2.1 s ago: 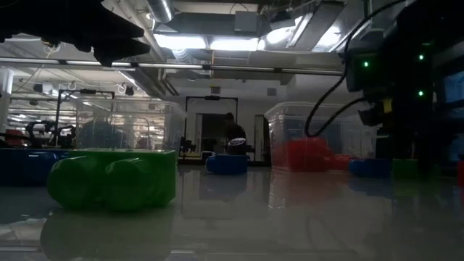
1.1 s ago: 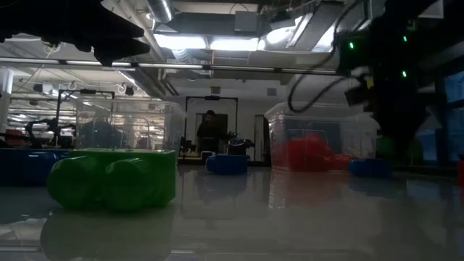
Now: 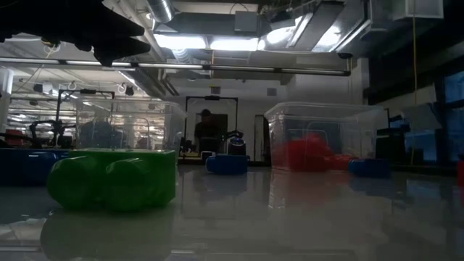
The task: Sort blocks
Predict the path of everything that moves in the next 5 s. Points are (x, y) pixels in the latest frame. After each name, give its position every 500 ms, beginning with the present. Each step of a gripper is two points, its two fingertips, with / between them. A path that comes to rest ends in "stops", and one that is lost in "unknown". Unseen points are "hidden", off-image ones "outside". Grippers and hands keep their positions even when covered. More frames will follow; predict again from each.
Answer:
green block: (113, 180) (113, 180) (113, 180) (113, 180) (113, 180) (117, 173) (138, 140) (160, 107) hidden hidden hidden
robot's left gripper: (150, 47)/(144, 33) (150, 46)/(145, 32) (150, 48)/(144, 33) (137, 54)/(123, 35) (132, 64)/(119, 44) (131, 65)/(119, 43) (131, 65)/(119, 43) (130, 65)/(118, 42) (129, 65)/(116, 43) (128, 69)/(115, 48) (128, 69)/(115, 49)
robot's right gripper: outside outside (330, 19)/(296, 32) (196, 38)/(181, 62) (117, 54)/(137, 90) (68, 189)/(113, 172) (84, 209)/(106, 192) (160, 121)/(162, 117) outside outside outside

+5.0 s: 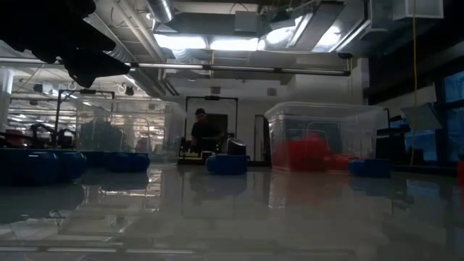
robot's left gripper: (128, 69)/(115, 48) (133, 71)/(122, 53) (129, 89)/(121, 83) (67, 118)/(57, 128) (57, 141)/(48, 156) (67, 153)/(60, 170) (70, 157)/(69, 159) (70, 152)/(70, 152) (89, 118)/(89, 118) (98, 126)/(100, 127) (101, 145)/(107, 146)
robot's right gripper: outside (341, 11)/(319, 18) (208, 148)/(197, 122) (159, 187)/(160, 152) (154, 183)/(157, 149) (154, 184)/(156, 149) (154, 184)/(156, 149) (154, 183)/(156, 149) (184, 158)/(176, 133) (192, 168)/(182, 139) (195, 176)/(185, 145)

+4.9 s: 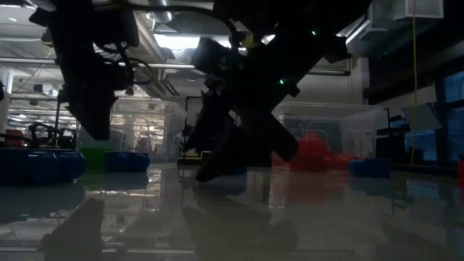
green block: (94, 158) (97, 158) (120, 115) (149, 67) (173, 35) (197, 4) hidden (408, 10) hidden hidden hidden
robot's left gripper: (99, 139)/(106, 140) (105, 158)/(109, 159) (123, 128)/(123, 128) (154, 16)/(154, 16) outside outside (152, 14)/outside (131, 87)/(129, 76) stops
robot's right gripper: (198, 178)/(187, 147) (191, 173)/(183, 142) (211, 143)/(201, 117) (167, 52)/(178, 27) (154, 14)/outside (157, 4)/outside outside (361, 21)/(343, 36) outside outside outside

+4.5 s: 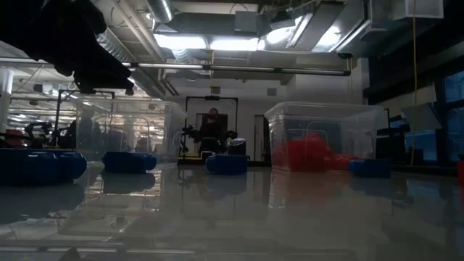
robot's left gripper: (133, 85)/(130, 75) (133, 85)/(130, 75) (133, 85)/(130, 75) (135, 80)/(133, 70) (139, 86)/(137, 76) (152, 66)/(150, 59) (115, 72)/(104, 63) (42, 92)/(19, 84) (18, 90)/outside outside outside
robot's right gripper: outside outside outside (339, 37)/(317, 44) (230, 110)/(212, 96) (213, 182)/(198, 158) (196, 172)/(188, 149) (193, 169)/(185, 146) stops

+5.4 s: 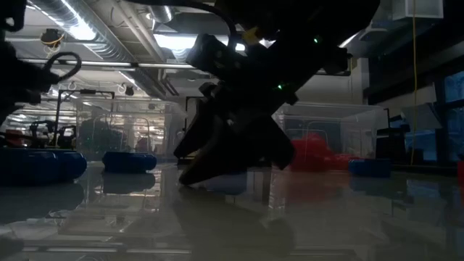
robot's left gripper: outside outside outside outside outside (16, 113)/outside (70, 99)/(36, 94) (31, 118)/outside (14, 130)/outside (7, 166)/outside outside

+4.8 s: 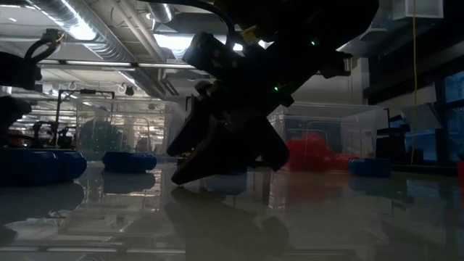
green block: hidden hidden (74, 81) (118, 50) (130, 45) (140, 38) (150, 32) hidden hidden hidden hidden
robot's left gripper: outside outside (88, 89)/(70, 86) (130, 69)/(115, 65) (141, 67)/(125, 65) (144, 65)/(126, 64) (129, 51)/(103, 40) (113, 55)/(86, 41) (115, 61)/(90, 45) (116, 63)/(92, 49) (118, 60)/(94, 44)
robot's right gripper: (174, 180)/(169, 153) (169, 173)/(166, 148) (124, 56)/(130, 68) (127, 16)/(122, 40) (130, 19)/(125, 32) (129, 29)/(128, 30) (139, 25)/(139, 25) (211, 3)/(211, 3) outside outside outside

